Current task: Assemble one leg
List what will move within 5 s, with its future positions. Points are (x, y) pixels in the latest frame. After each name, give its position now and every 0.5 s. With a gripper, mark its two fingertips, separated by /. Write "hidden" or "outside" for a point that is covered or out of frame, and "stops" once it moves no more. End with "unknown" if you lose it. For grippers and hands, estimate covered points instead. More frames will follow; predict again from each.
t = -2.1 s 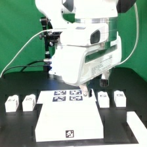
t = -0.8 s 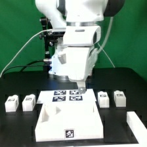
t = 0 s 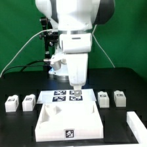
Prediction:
white square tabletop: (69, 121) (69, 121) (69, 121) (68, 122) (72, 124) (86, 128) (103, 132) stops
gripper: (78, 94)/(76, 86) (71, 111)/(70, 101) (70, 111)/(70, 105) (70, 108)/(70, 107) (70, 108)/(70, 107) (92, 113)/(92, 112) (99, 116)/(99, 115) (99, 119)/(97, 112) (100, 122)/(97, 111) (99, 121)/(96, 110) (106, 103)/(113, 94)

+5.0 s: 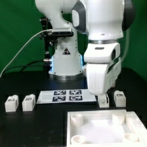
white table leg with tags: (120, 99) (120, 99) (120, 99) (120, 99) (120, 99) (120, 99) (120, 99) (120, 99) (121, 99) (120, 96) (118, 79)
gripper: (106, 103)/(113, 94) (116, 96)/(134, 90) (117, 97)/(139, 94) (115, 95)/(136, 92) (113, 93)/(133, 92) (114, 95)/(134, 93) (114, 98)/(134, 97) (116, 100)/(131, 99) (119, 100)/(128, 99) (118, 99)/(127, 98) (114, 81)/(124, 80)

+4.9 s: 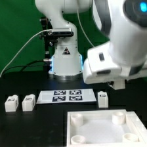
white table leg with tags: (117, 83) (121, 72) (121, 76) (120, 81) (125, 94) (132, 111) (129, 119) (130, 121) (130, 122) stops
gripper: (113, 83)/(123, 82) (119, 70)/(130, 68) (107, 71)/(120, 68) (111, 75)/(125, 73) (119, 92)/(133, 90) (124, 104)/(138, 101) (121, 114)/(135, 111) (123, 118)/(137, 115) (118, 119)/(142, 115) (115, 119)/(145, 114) (115, 119)/(145, 114)

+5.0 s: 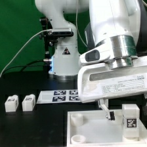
gripper: (115, 119)/(145, 114) (115, 112)/(146, 106) (115, 111)/(146, 105) (120, 111)/(141, 107) (124, 110)/(138, 108) (124, 110)/(134, 112) (128, 109)/(135, 113) (116, 110)/(144, 114) (118, 113)/outside (124, 114)/(145, 112) (127, 113)/(140, 115)

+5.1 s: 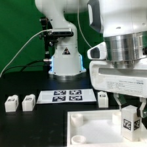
gripper: (128, 112)/(140, 115) (131, 112)/(138, 117) (118, 114)/outside (120, 118)/outside (123, 116)/(143, 115) (125, 115)/(138, 117) (130, 115)/(135, 121) (126, 113)/(142, 125) (116, 119)/(146, 122) (114, 119)/(145, 118) (123, 118)/(137, 119)

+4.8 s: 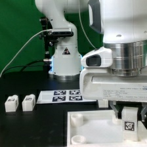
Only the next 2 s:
gripper: (123, 118)/(137, 119) (125, 117)/(135, 122) (130, 116)/(131, 123) (131, 114)/(130, 126) (133, 111)/(134, 127)

